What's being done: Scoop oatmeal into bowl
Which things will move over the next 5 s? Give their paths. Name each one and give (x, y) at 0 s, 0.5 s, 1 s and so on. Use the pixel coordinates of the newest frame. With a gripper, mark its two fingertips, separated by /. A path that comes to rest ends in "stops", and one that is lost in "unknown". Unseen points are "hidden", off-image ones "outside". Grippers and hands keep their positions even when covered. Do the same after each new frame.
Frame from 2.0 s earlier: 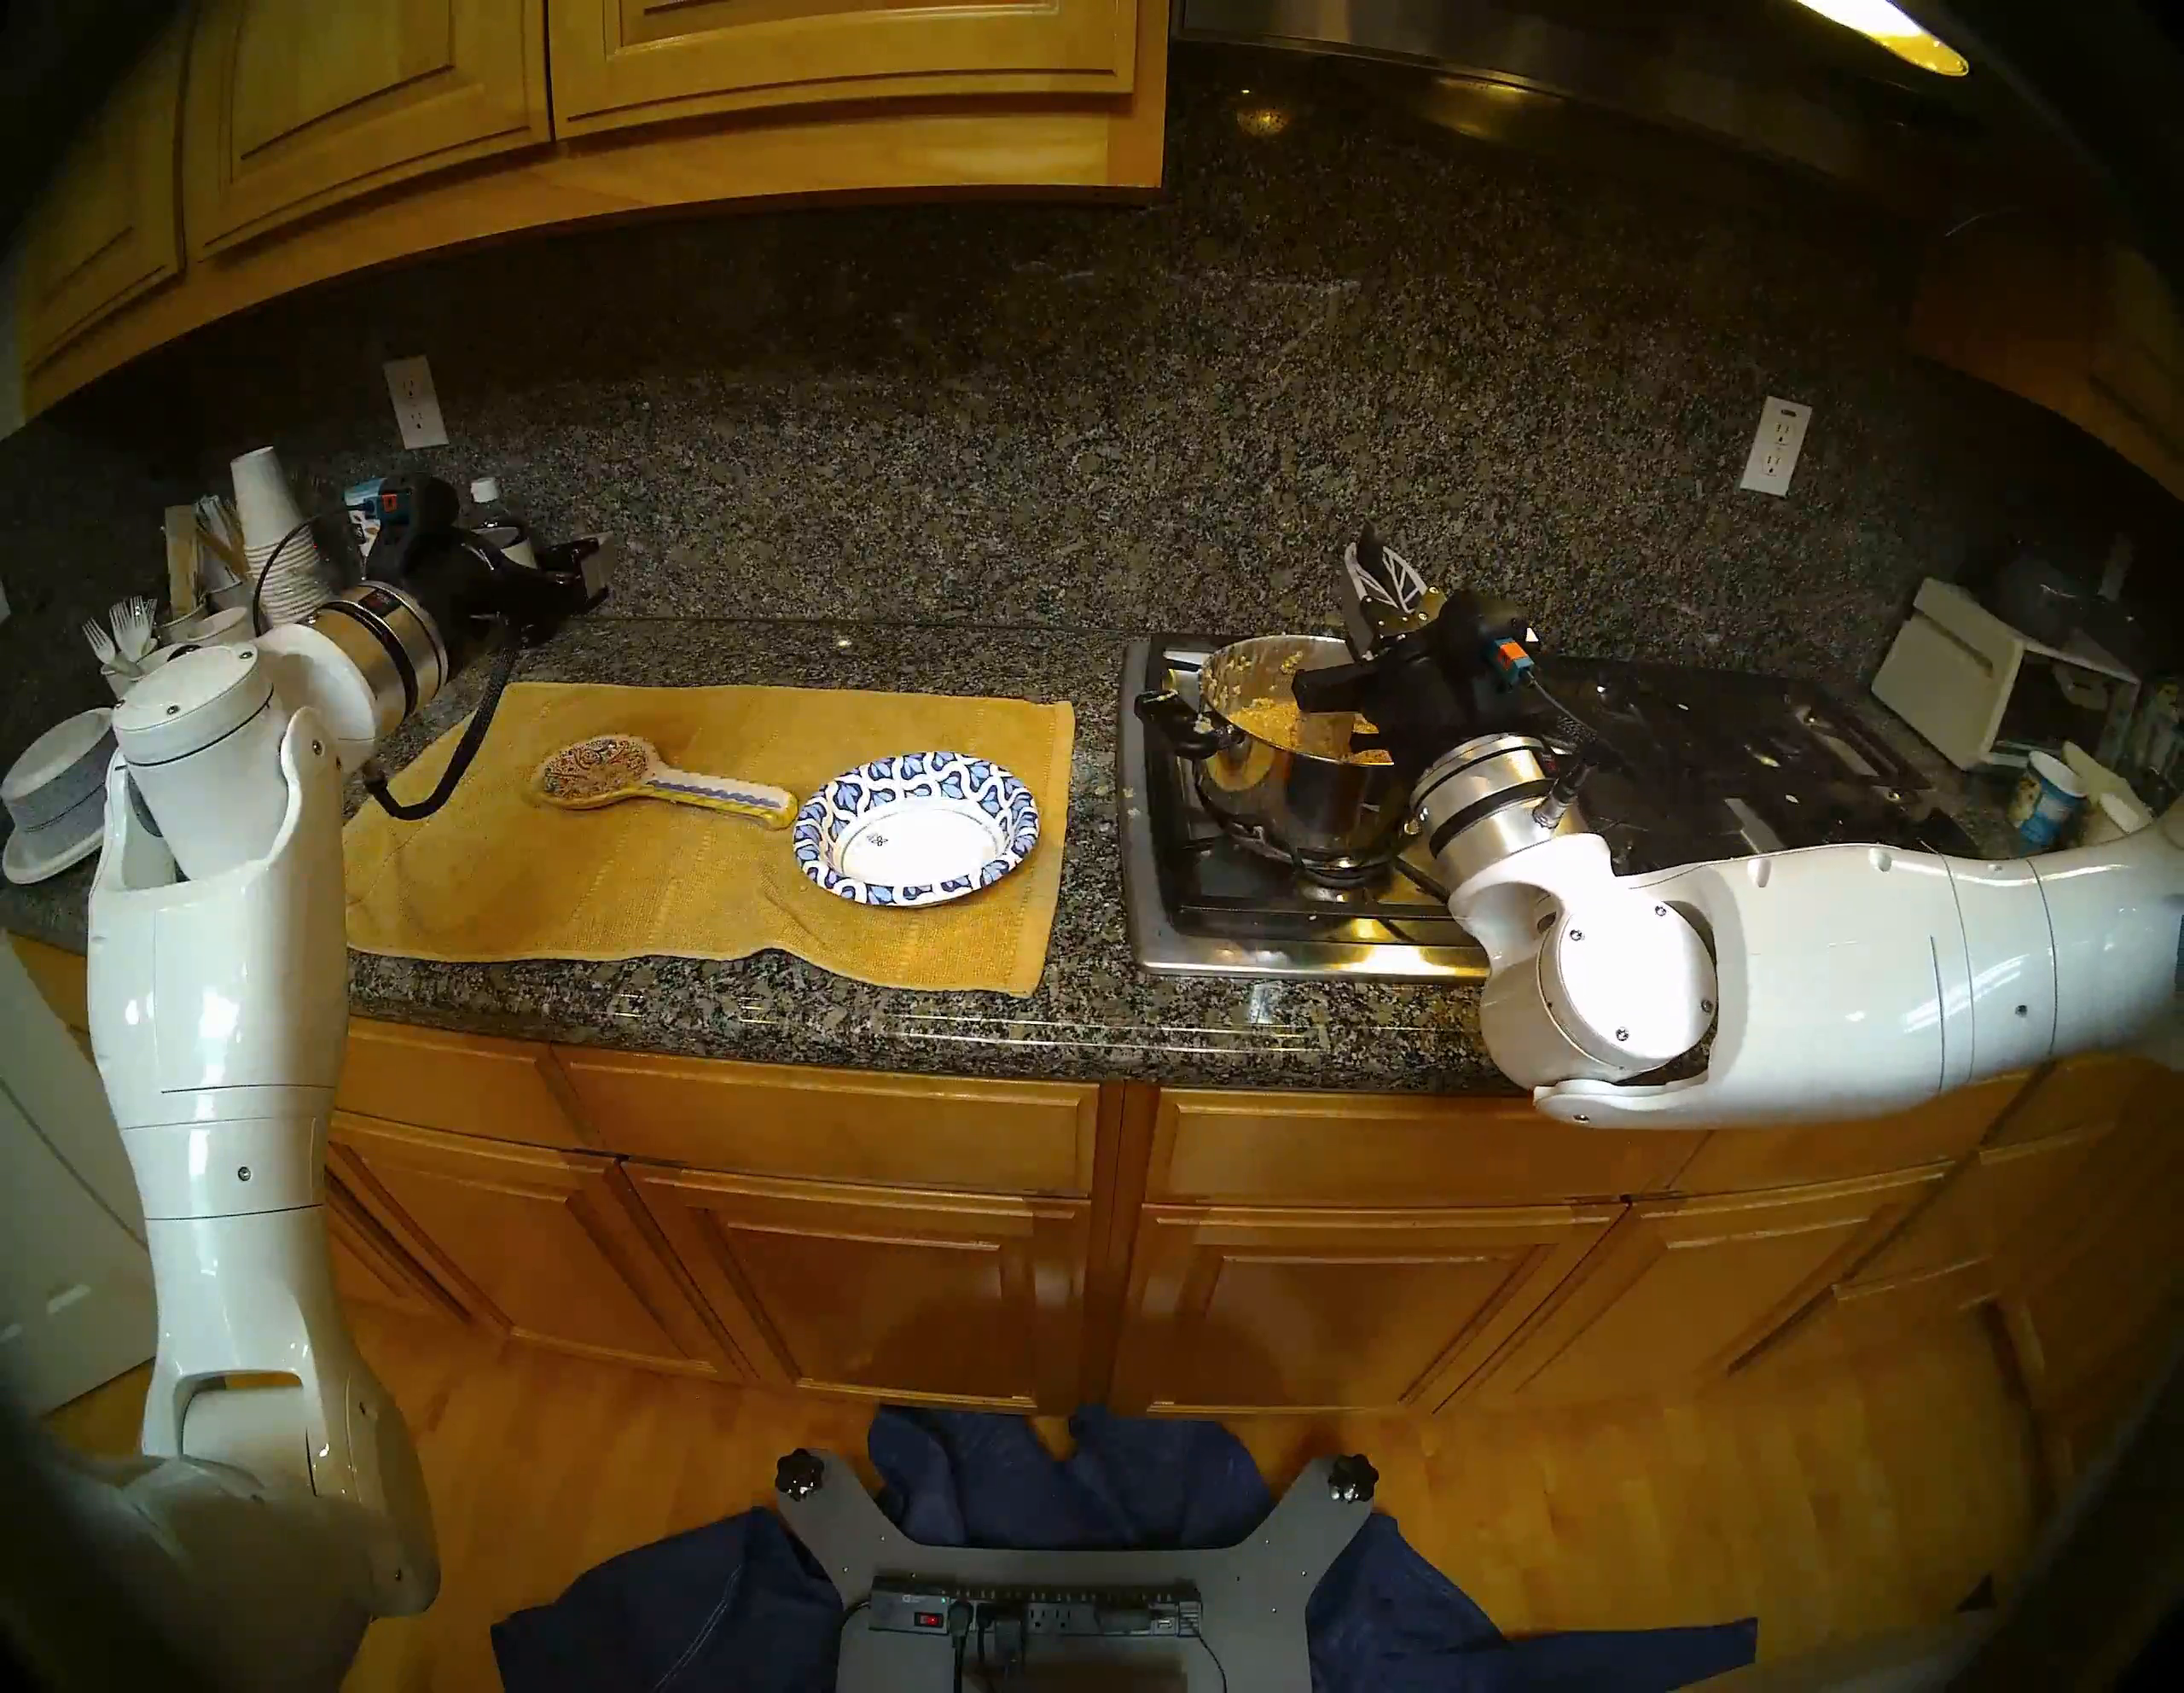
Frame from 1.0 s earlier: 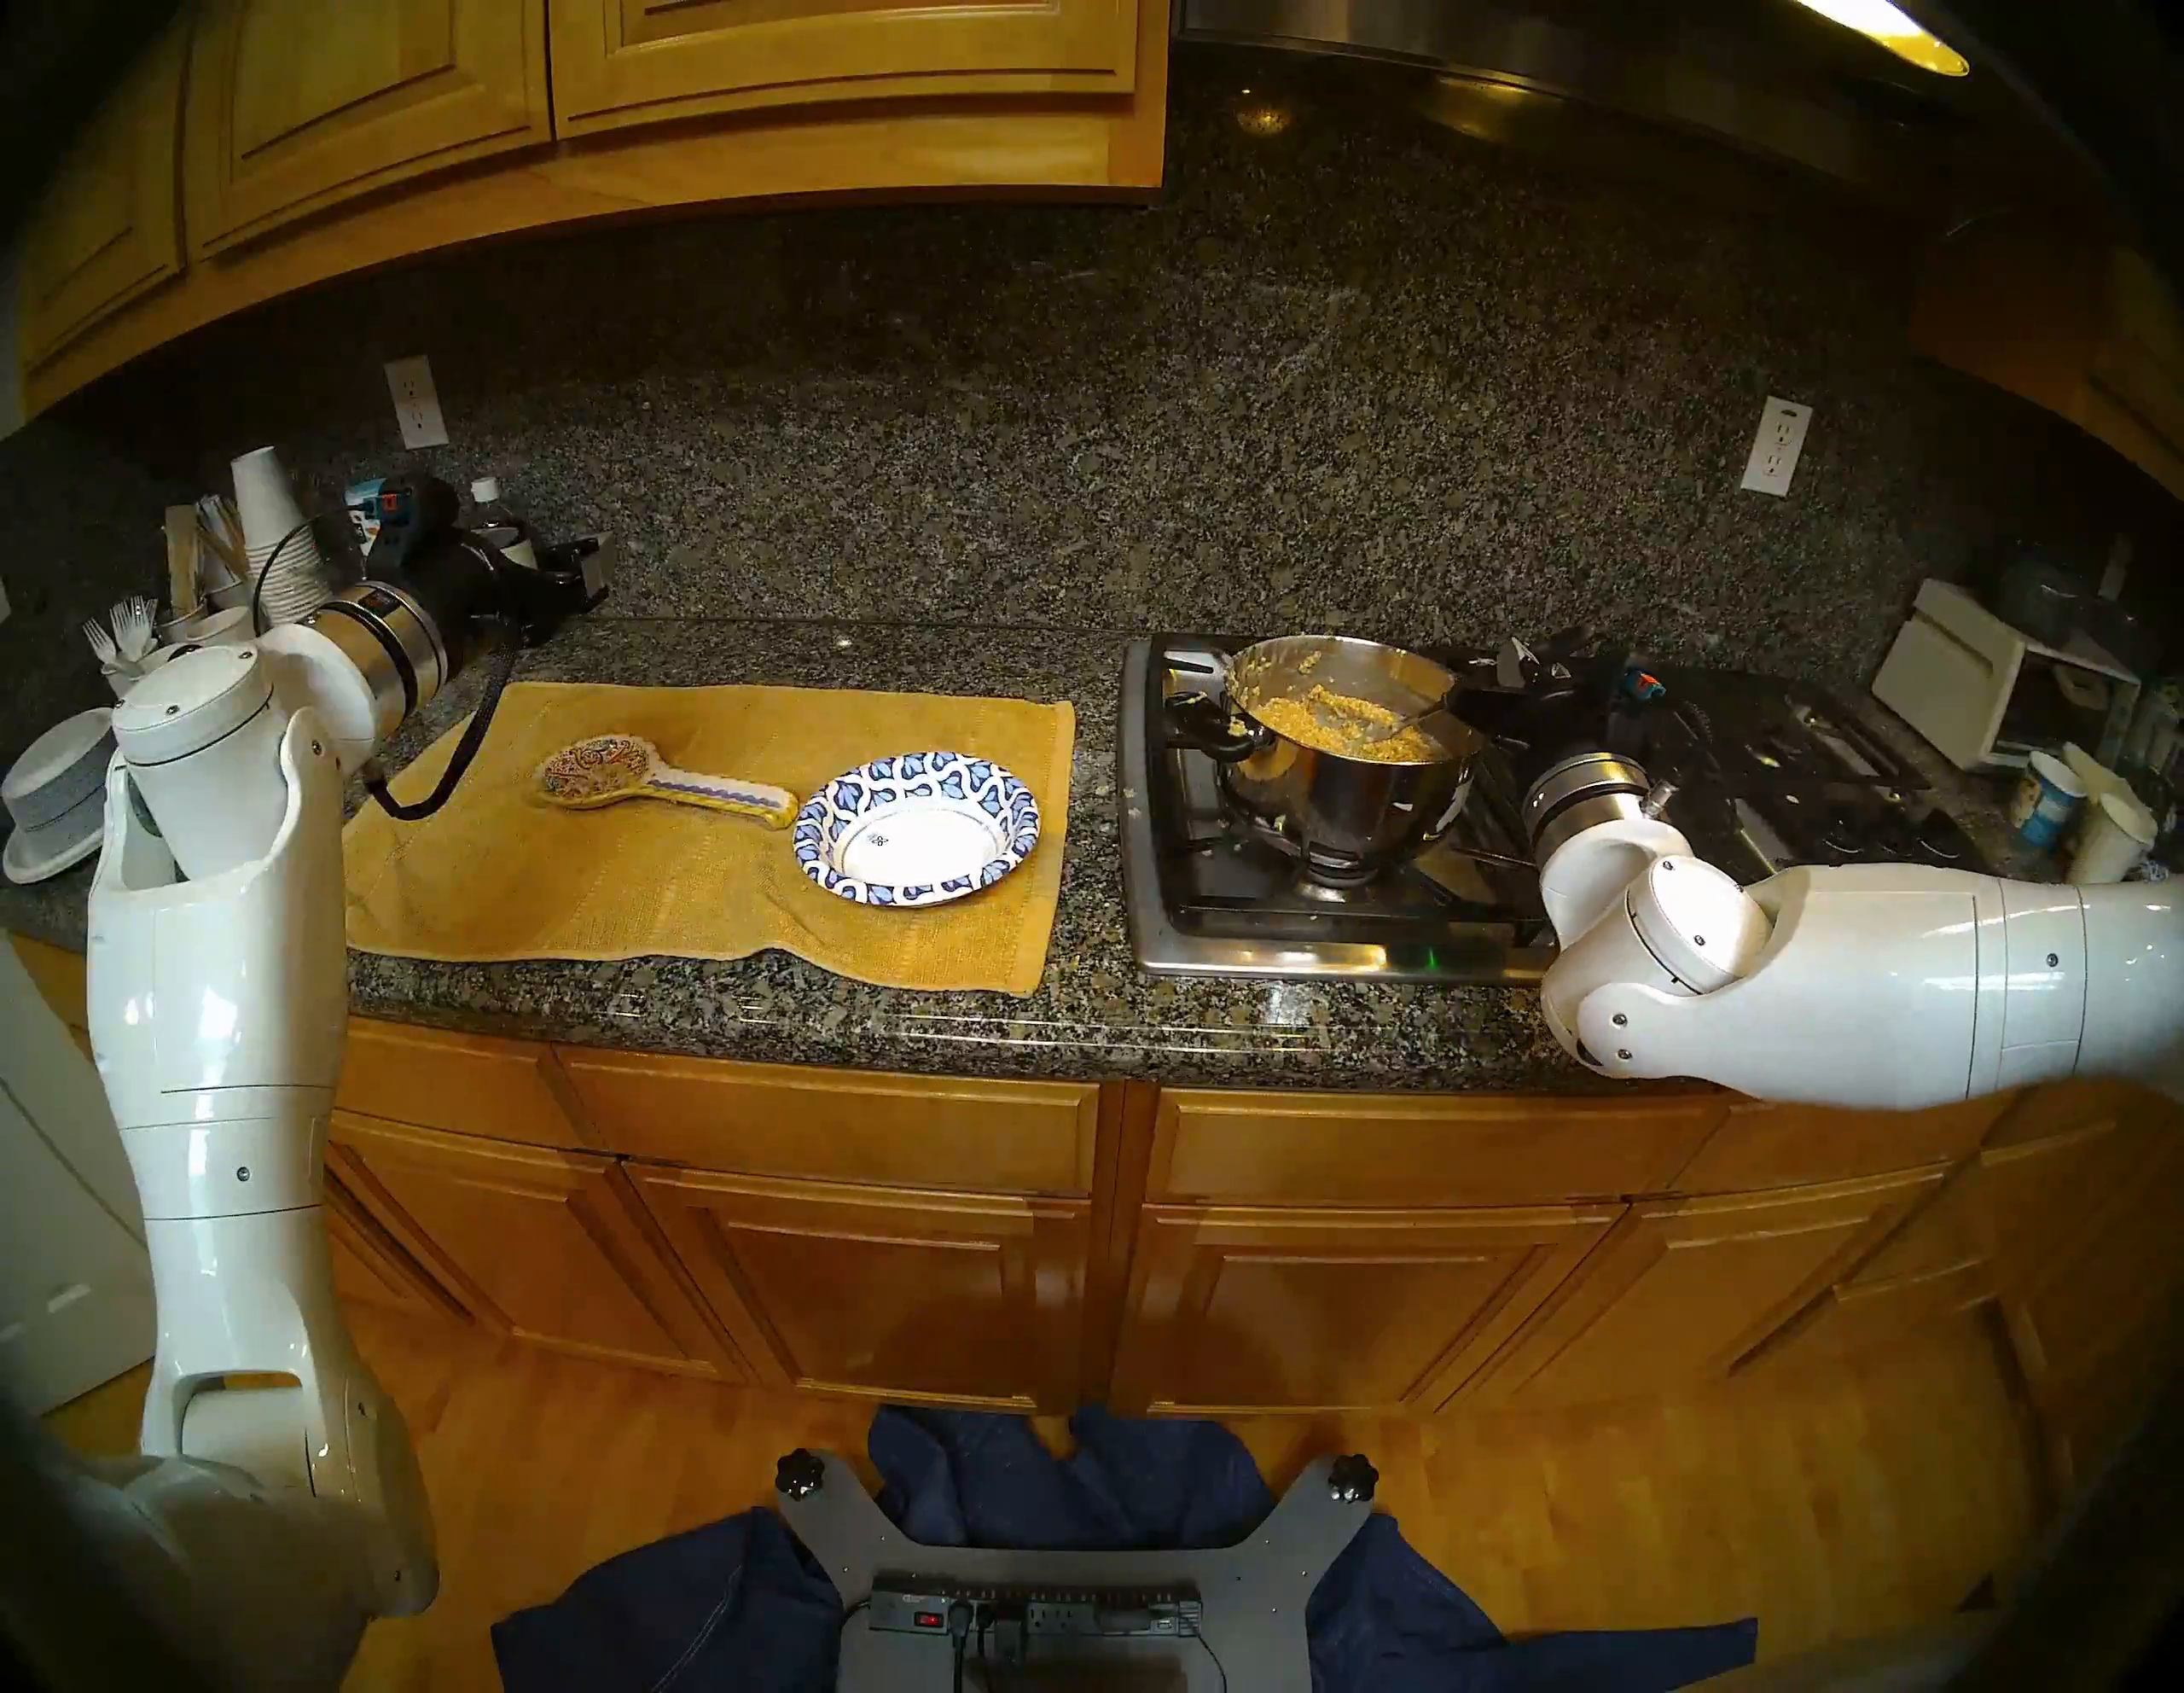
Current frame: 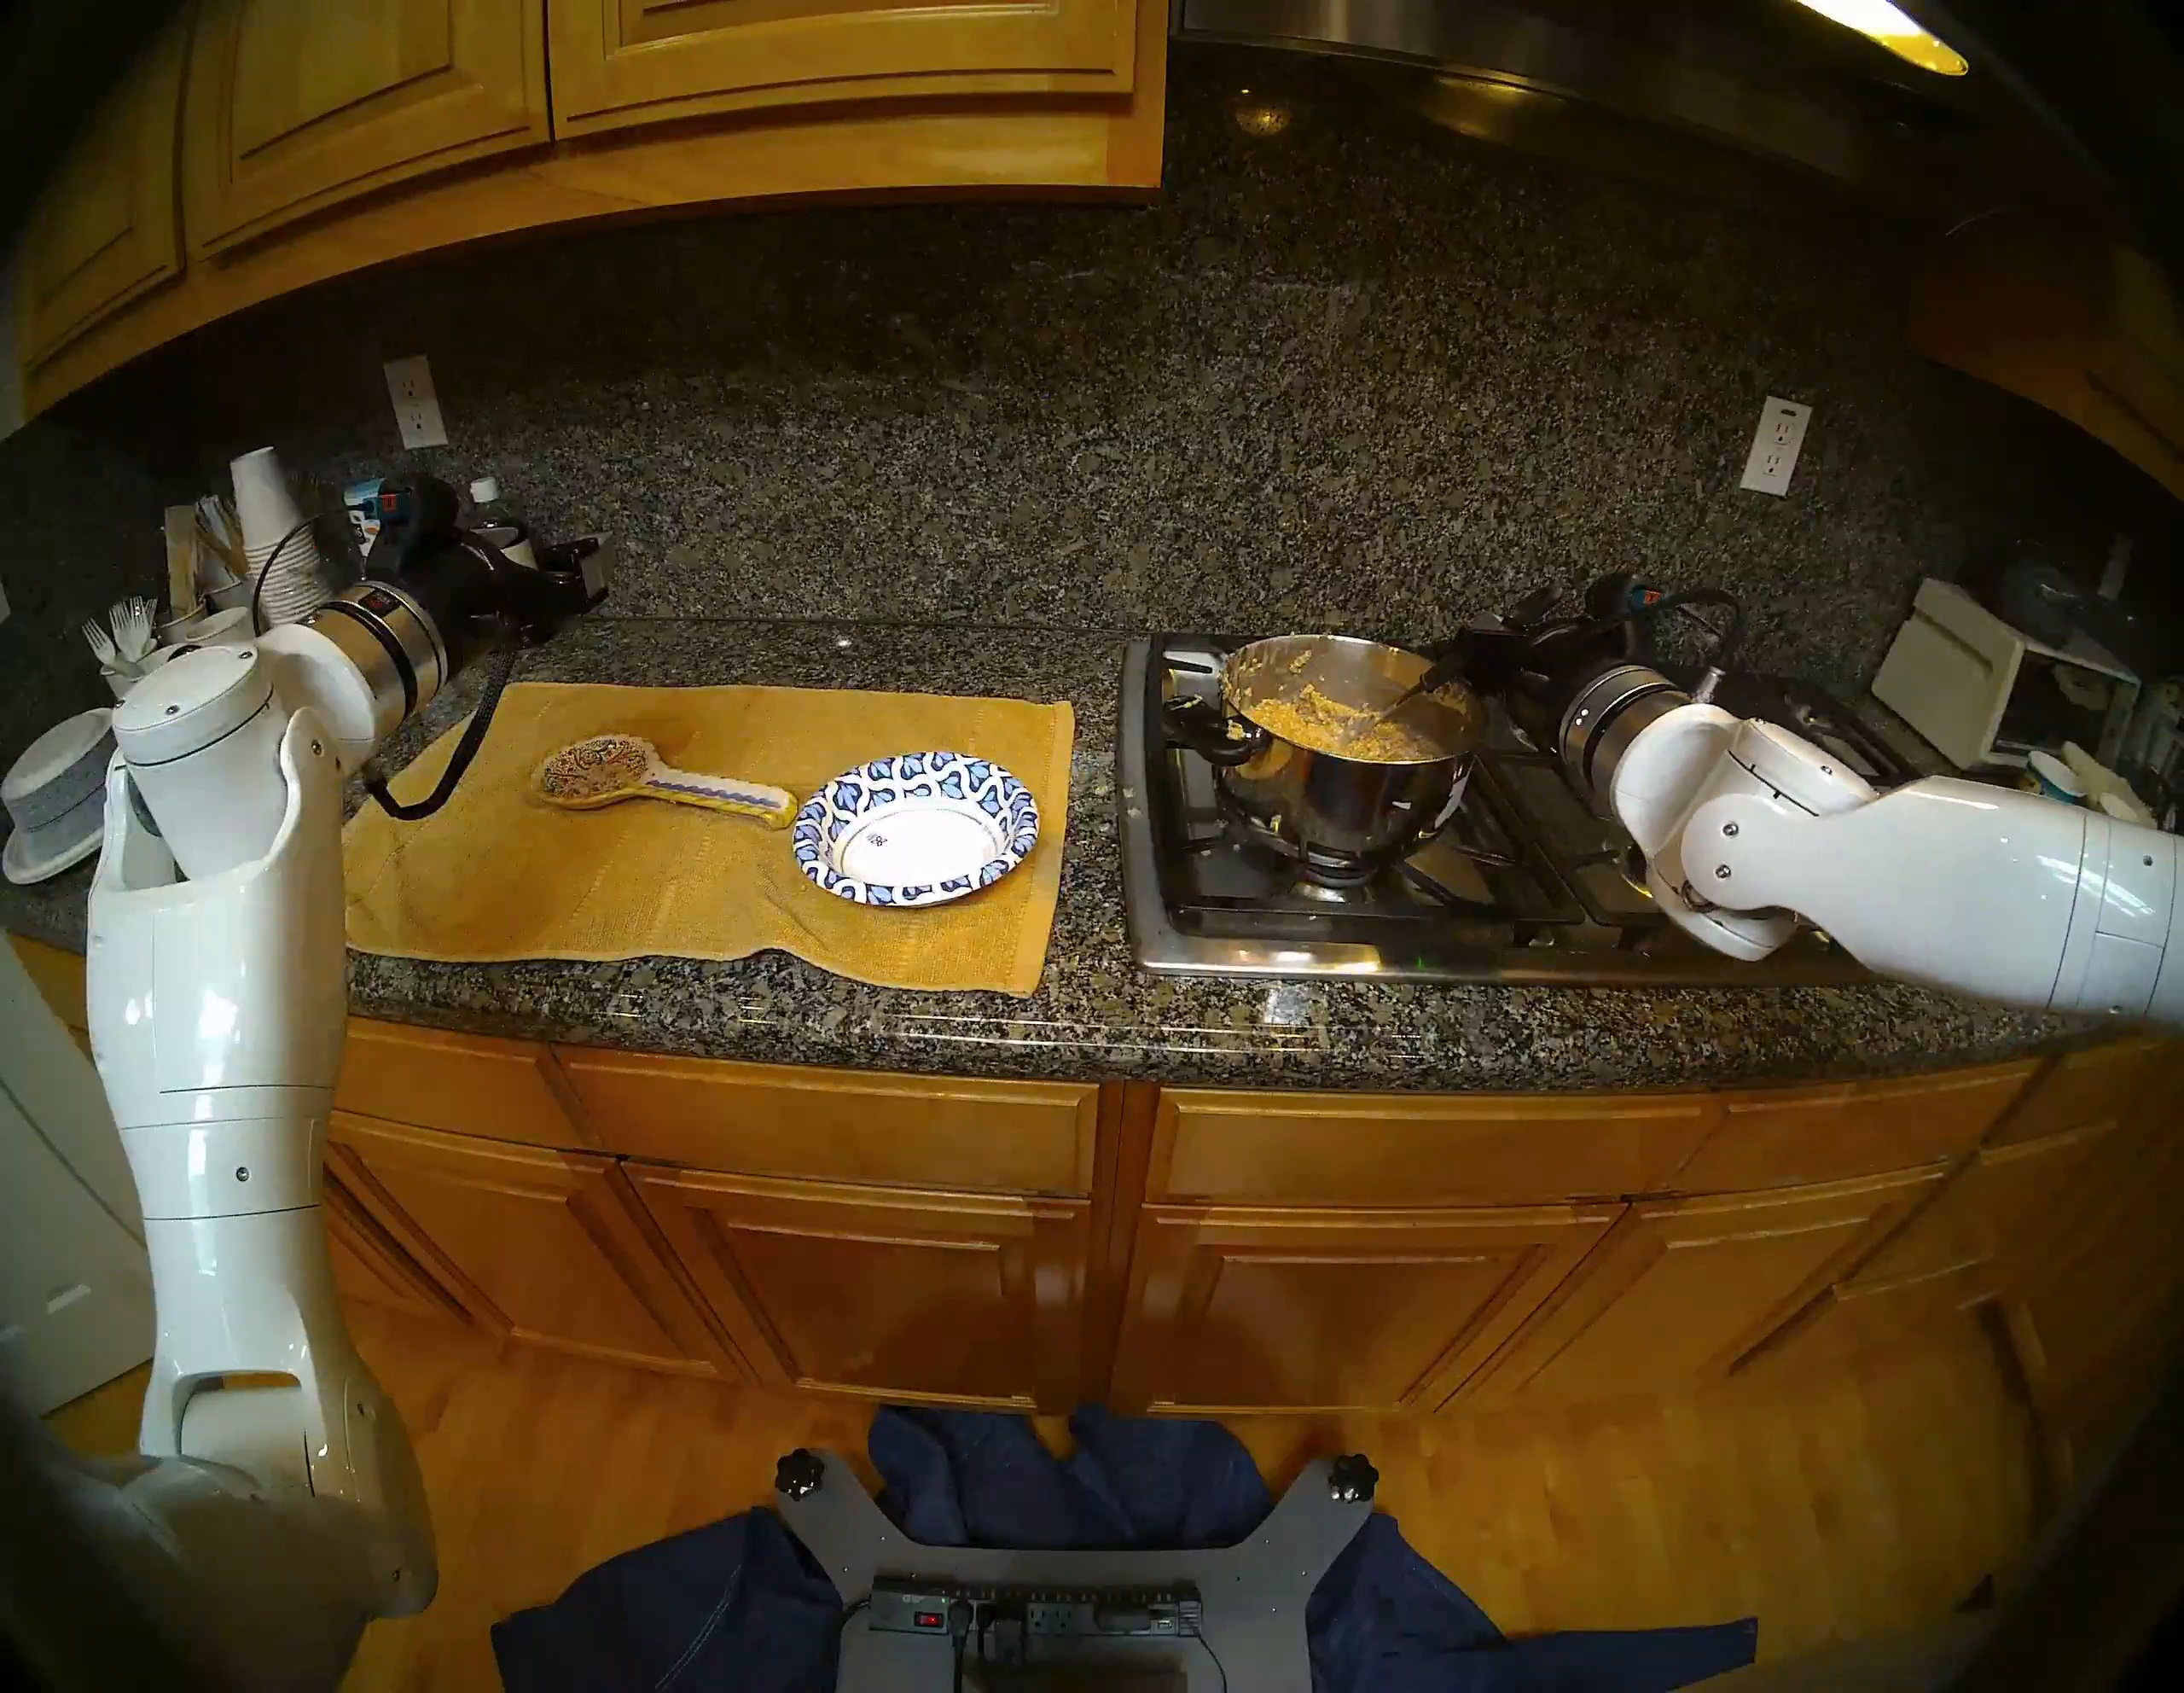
metal serving spoon with black handle: (1406, 700) (1372, 700) (1372, 700) (1377, 691) (1382, 683) (1389, 652) (1399, 652) (1434, 674) (1435, 664) (1428, 637) (1419, 621)
robot's right gripper: (1509, 640)/(1507, 639) (1463, 648)/(1461, 648) (1479, 648)/(1477, 647) (1503, 626)/(1501, 625) (1481, 613)/(1480, 611) (1505, 564)/(1504, 561) (1544, 557)/(1543, 554) (1577, 599)/(1576, 597) (1581, 583)/(1580, 581) (1576, 552)/(1575, 549) (1572, 542)/(1571, 539)

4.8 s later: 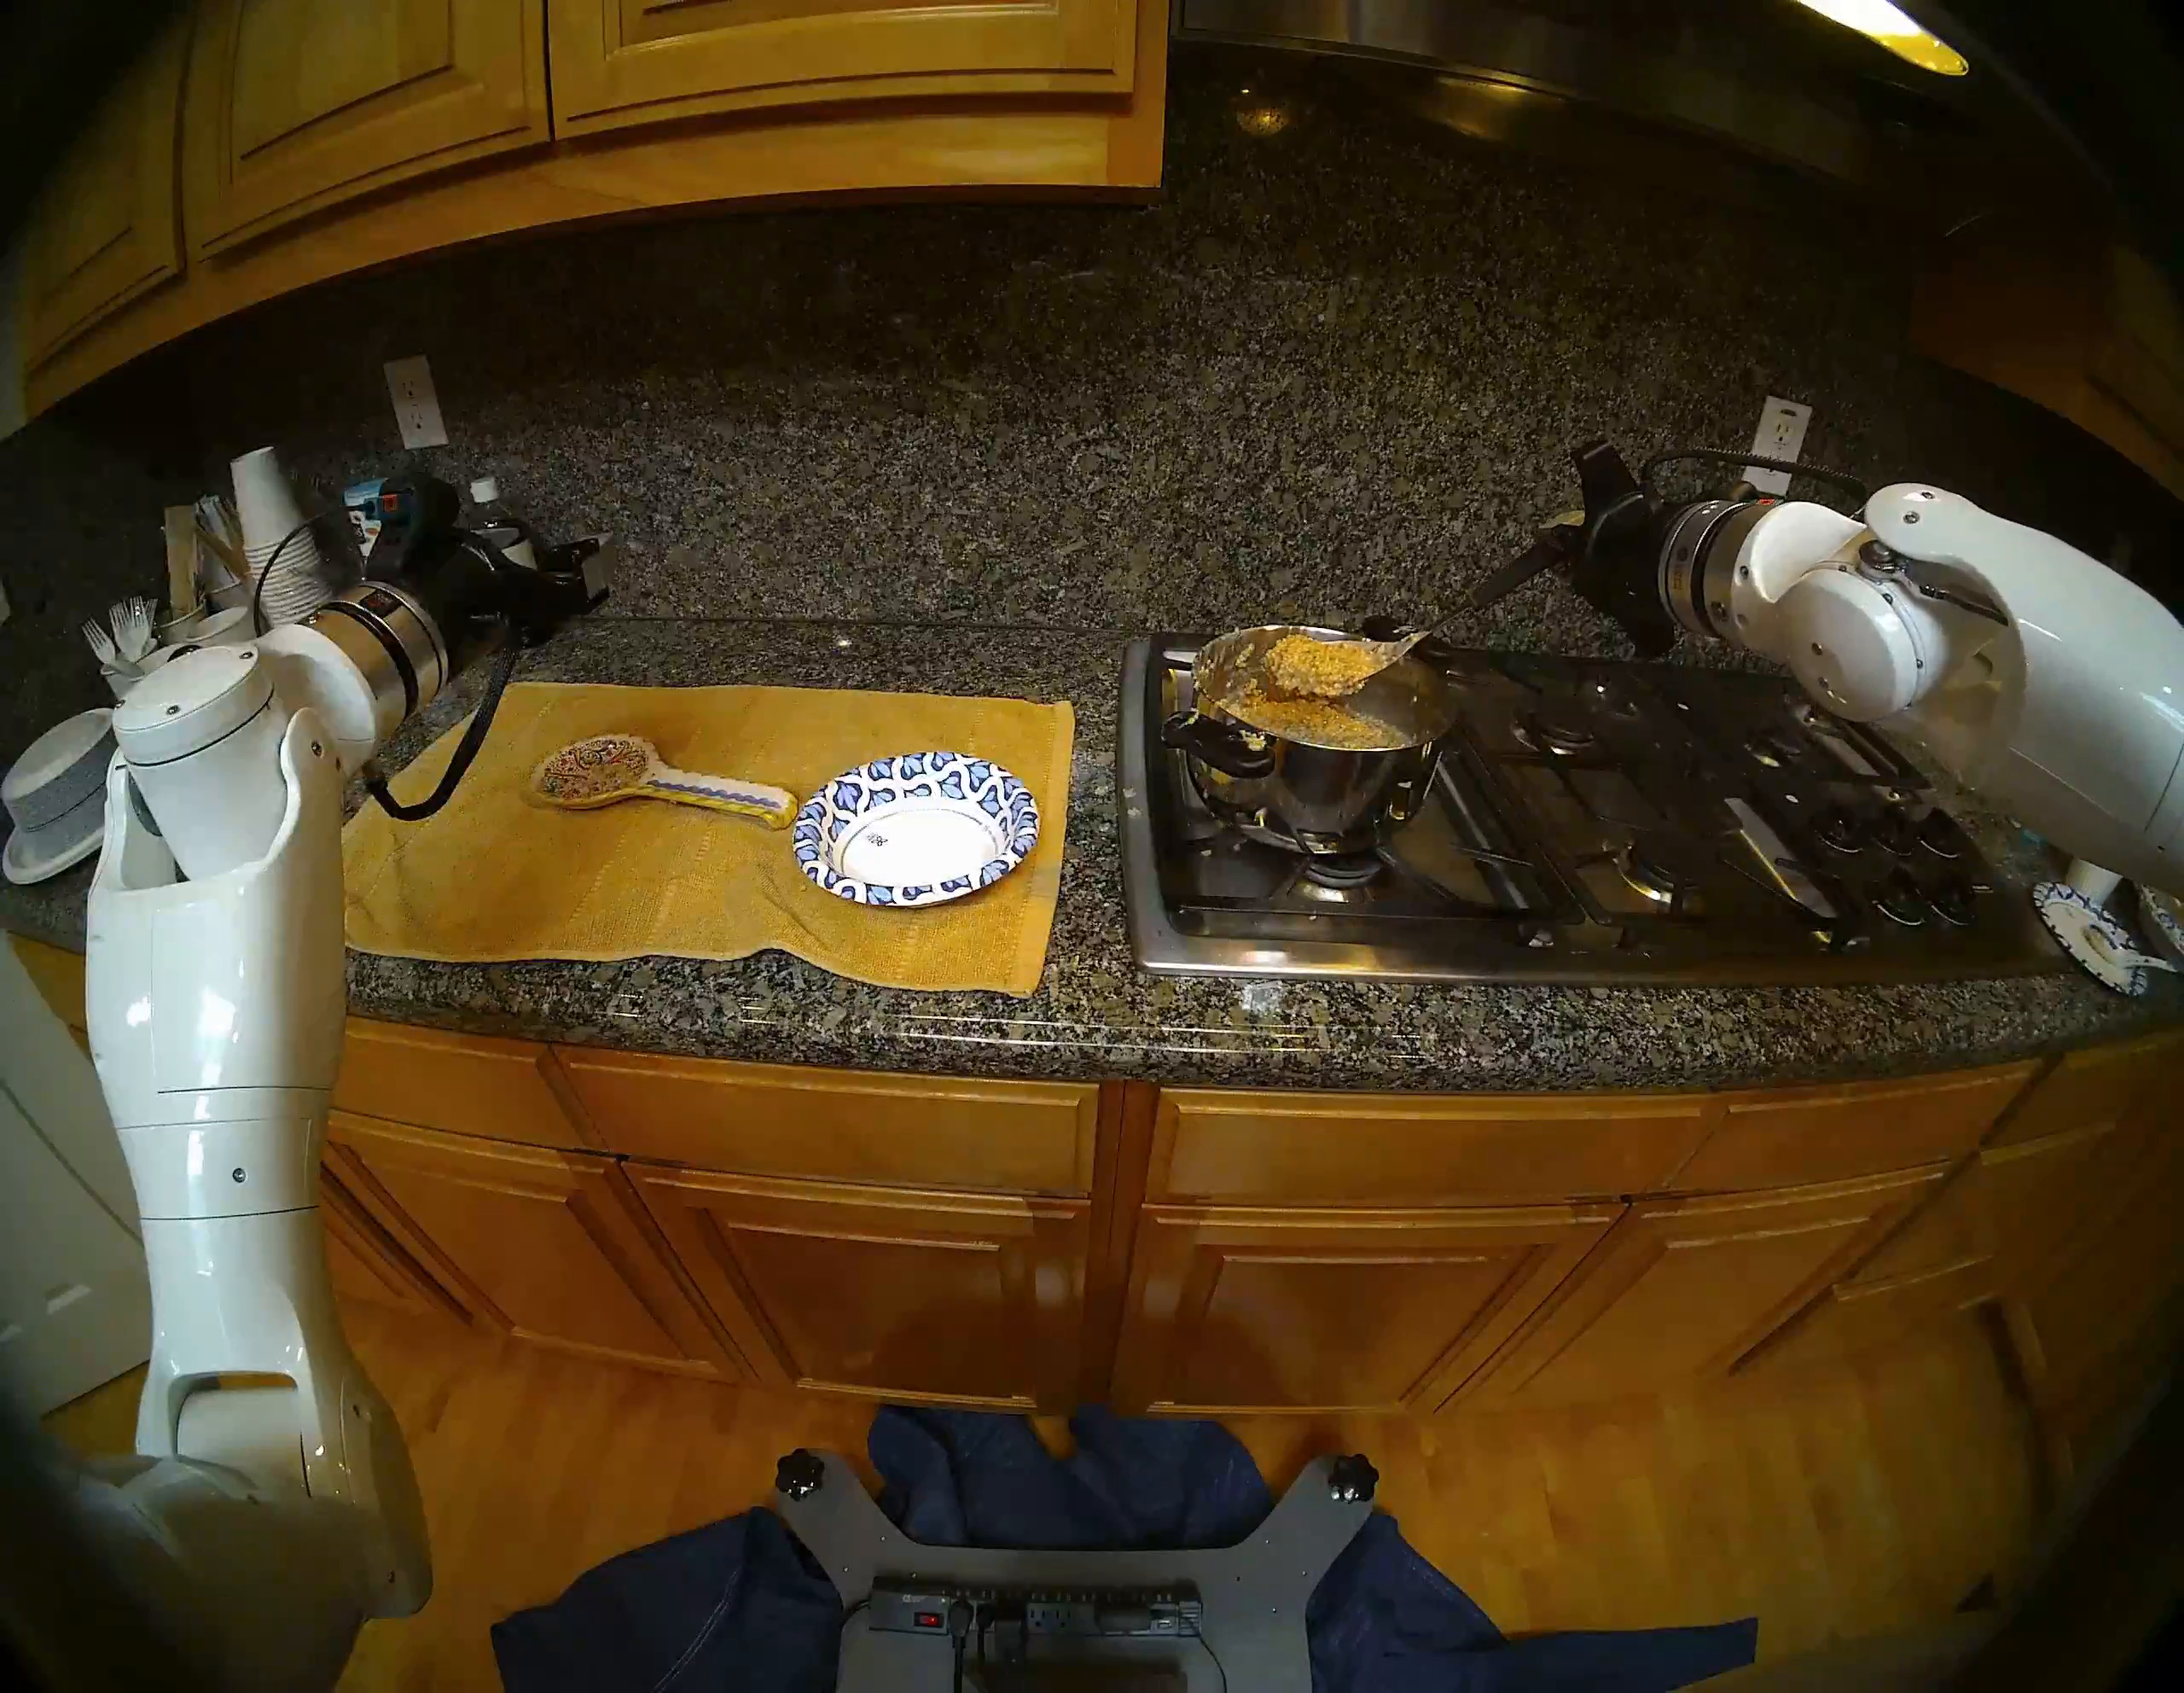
metal serving spoon with black handle: (1423, 621) (1413, 621) (1411, 620) (1411, 618) (1408, 616) (1406, 614) (1406, 614) (1406, 614) (1406, 614) (1409, 614) (1379, 603)

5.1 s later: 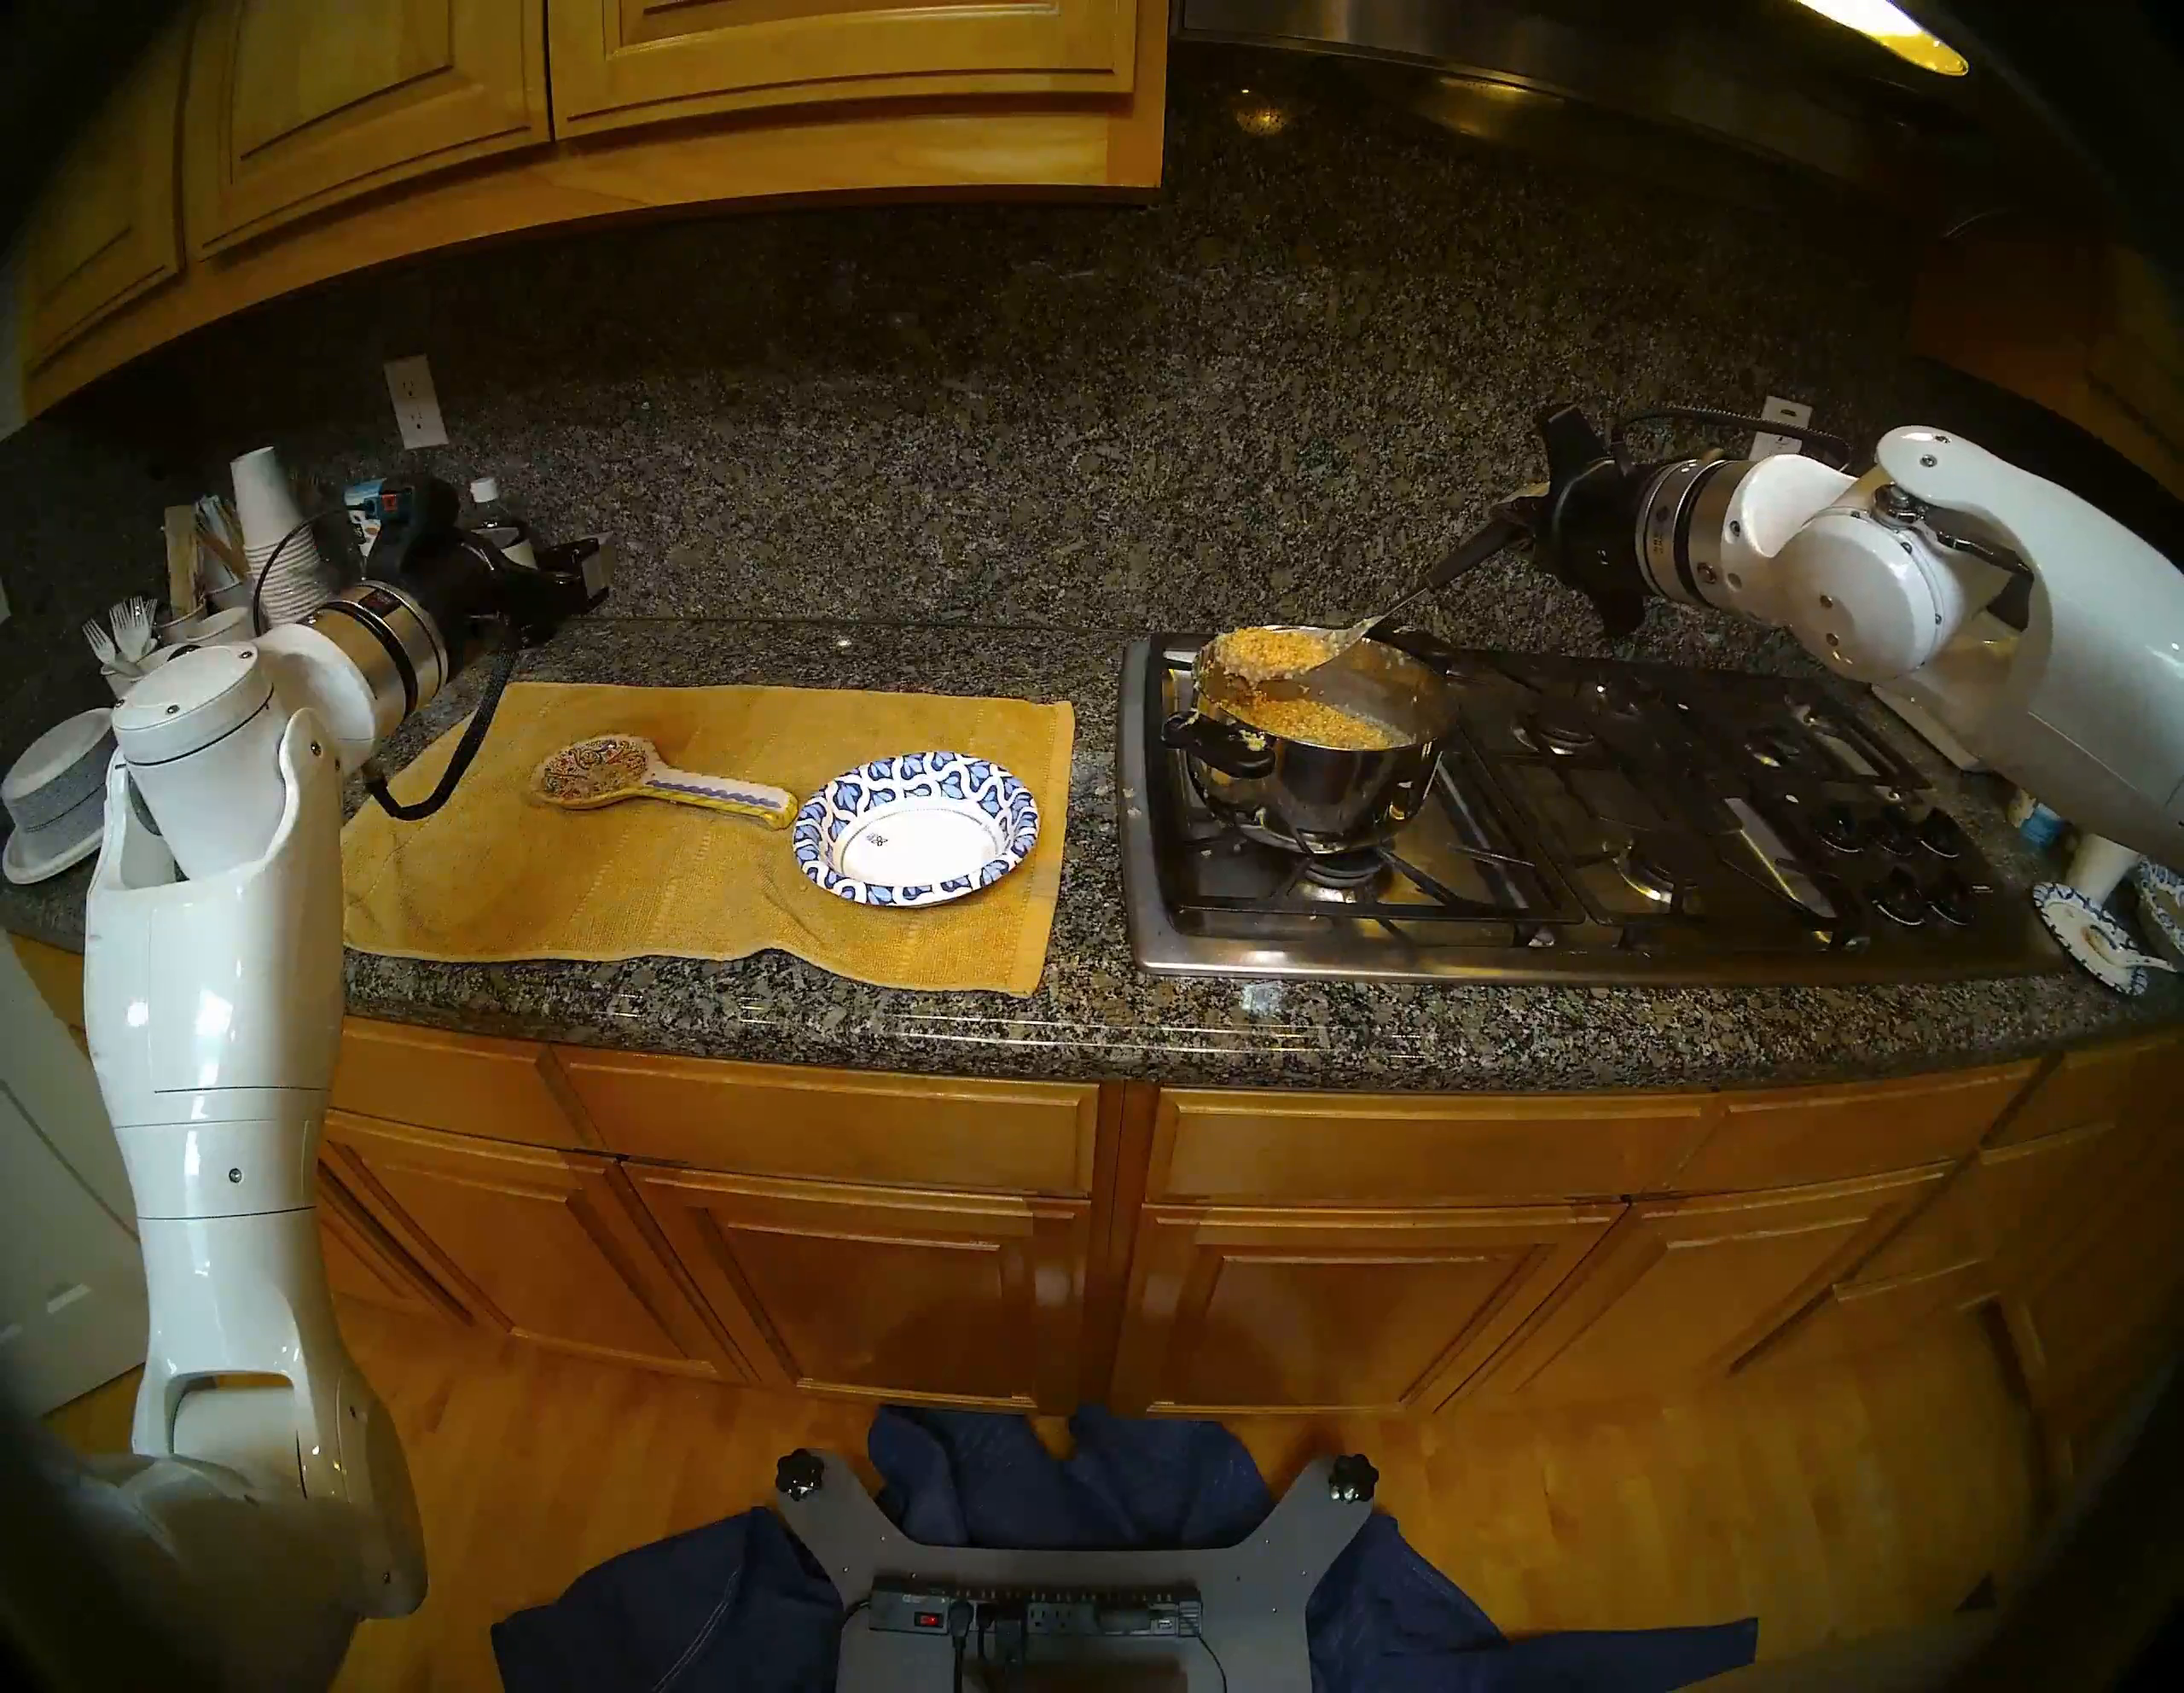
metal serving spoon with black handle: (1372, 601) (1237, 574) (1104, 568) (992, 635) (988, 667) (1005, 681) (1011, 699) (1014, 727) (1010, 669) (942, 659) (936, 667)
robot's right gripper: (1541, 518)/(1540, 515) (1436, 481)/(1435, 477) (1270, 447)/(1268, 444) (1143, 516)/(1142, 513) (1115, 547)/(1113, 544) (1127, 551)/(1125, 548) (1098, 533)/(1095, 532) (1061, 561)/(1058, 561) (1045, 521)/(1042, 521) (967, 489)/(963, 490) (937, 491)/(934, 493)

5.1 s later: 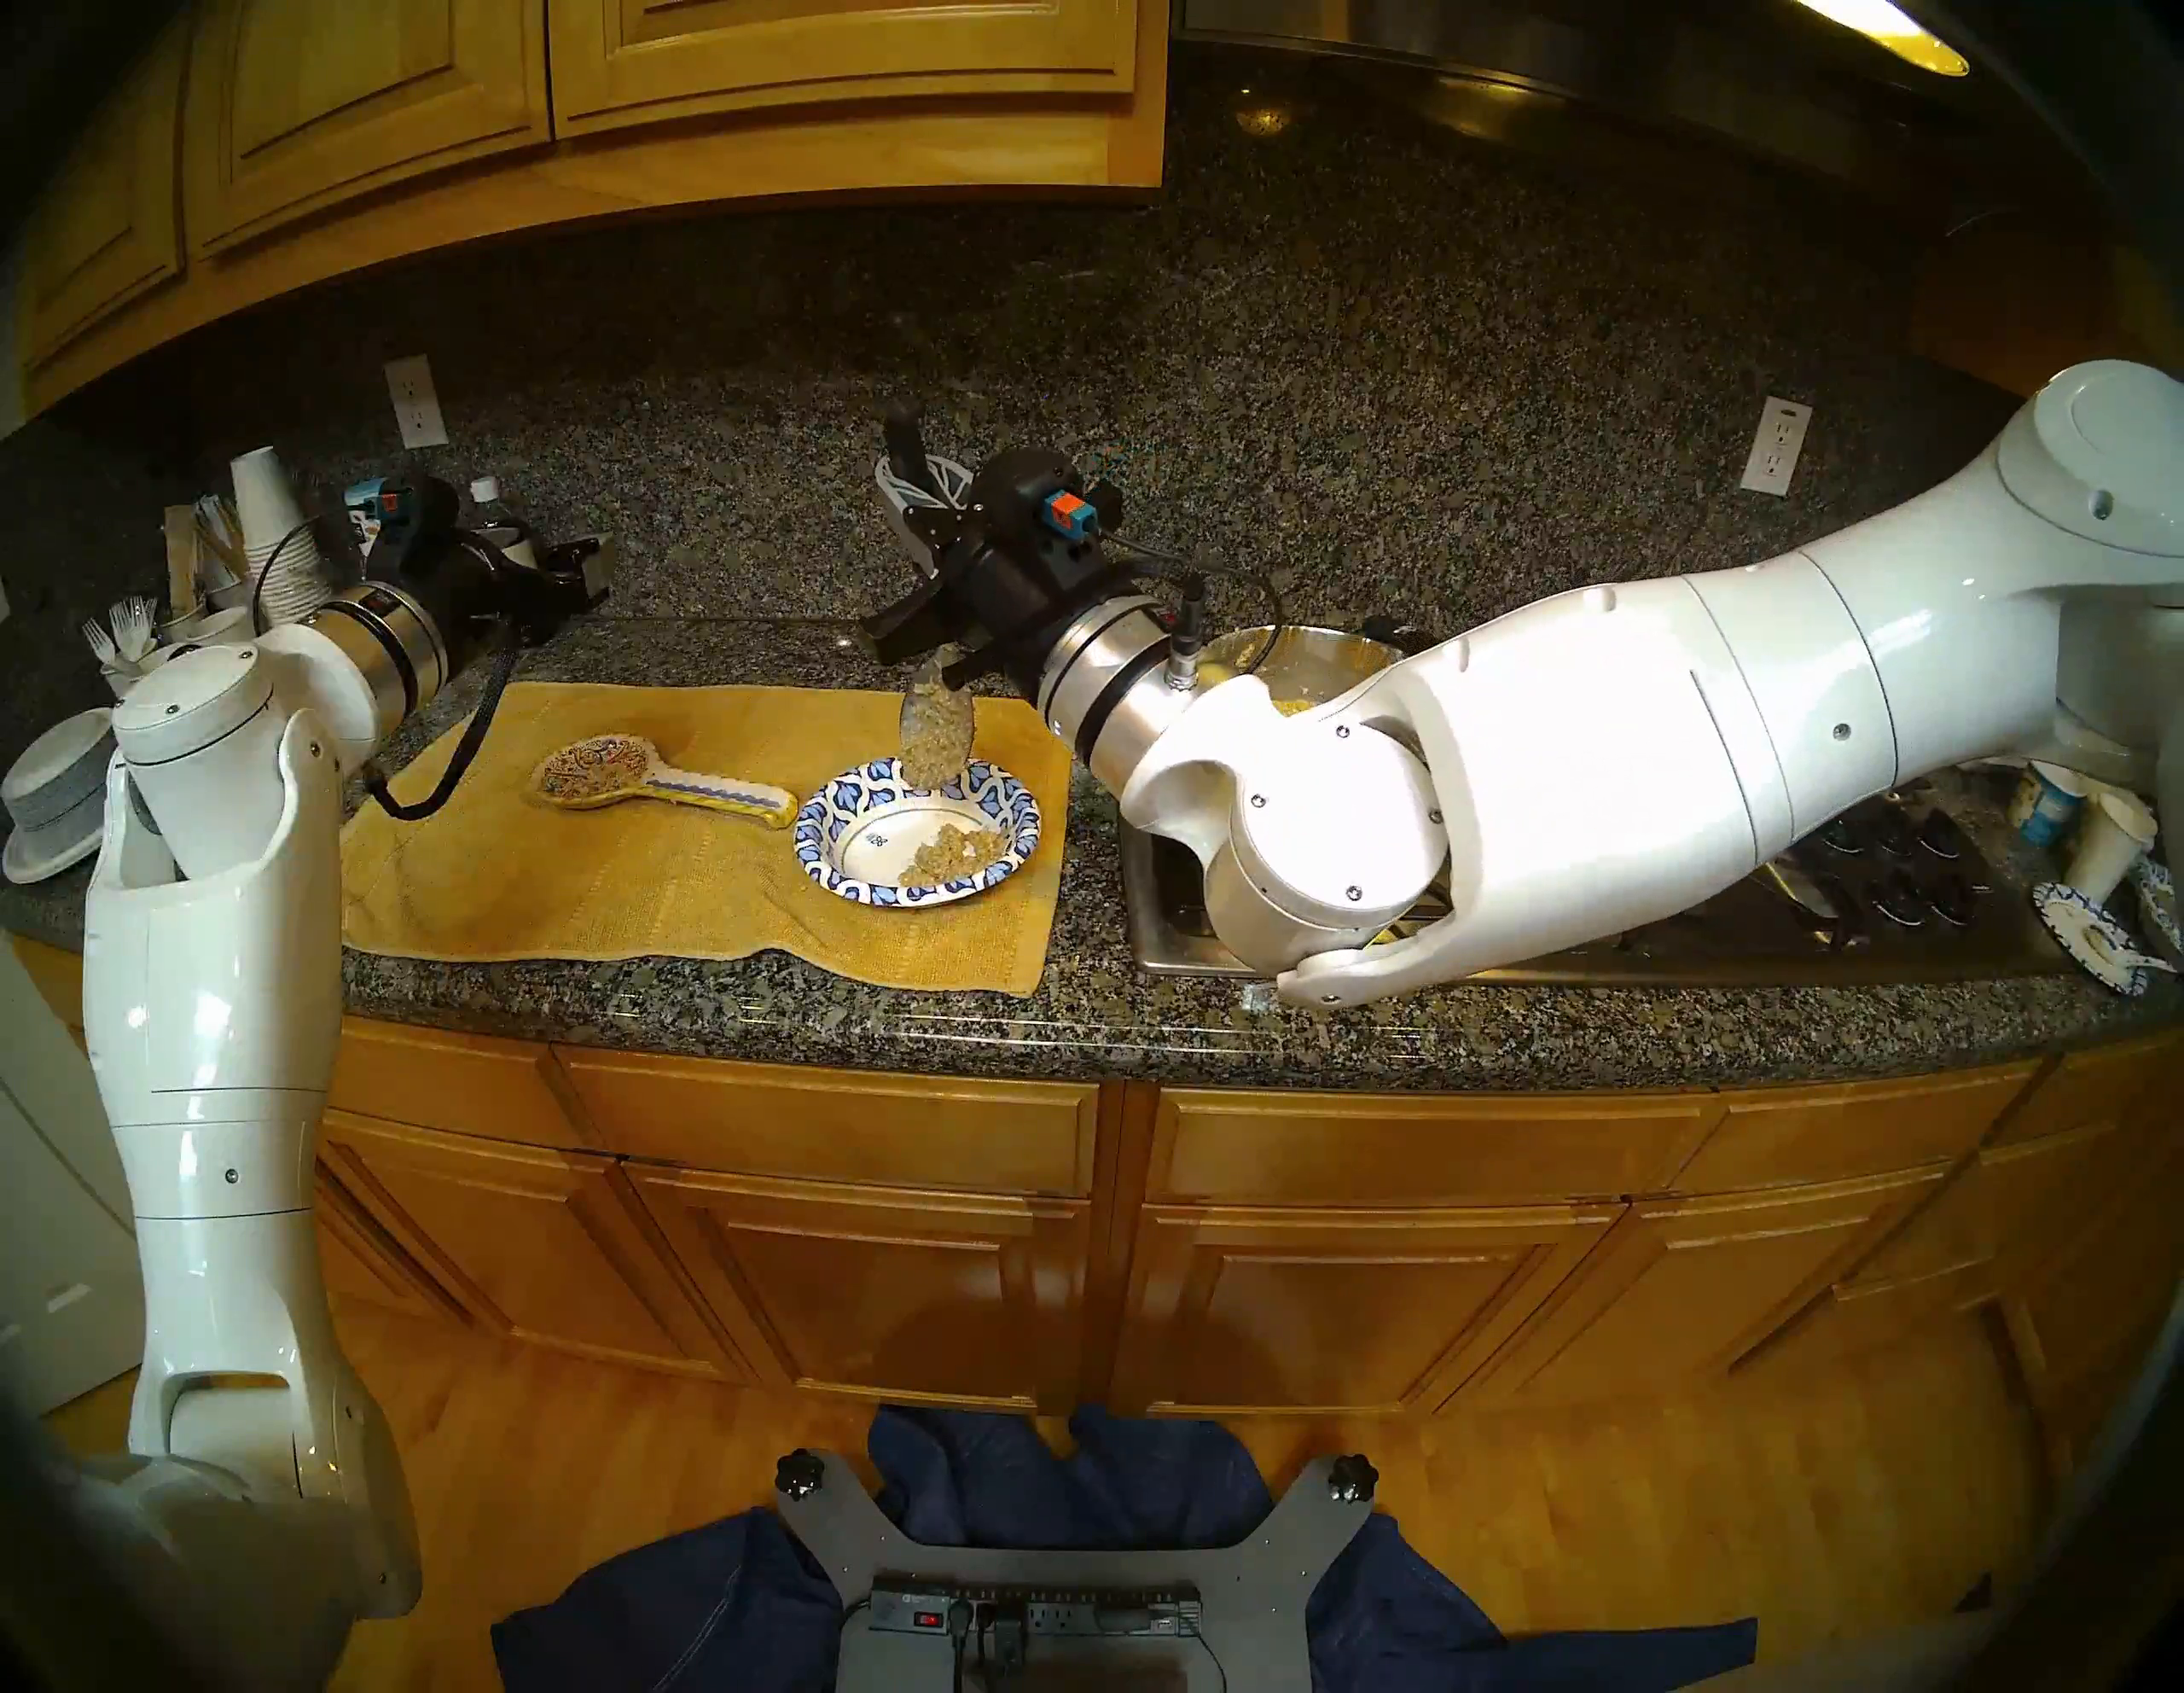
metal serving spoon with black handle: (935, 669) (925, 686) (925, 706) (929, 712) (929, 700) (925, 673) (959, 679) (995, 669) (1070, 614) (1251, 614) (1364, 631)
robot's right gripper: (932, 496)/(929, 497) (900, 532)/(896, 535) (881, 582)/(879, 585) (887, 589)/(884, 592) (892, 577)/(889, 580) (937, 510)/(934, 512) (1031, 492)/(1028, 493) (1068, 503)/(1065, 503) (1161, 435)/(1159, 433) (1376, 463)/(1374, 461) (1565, 467)/(1563, 465)

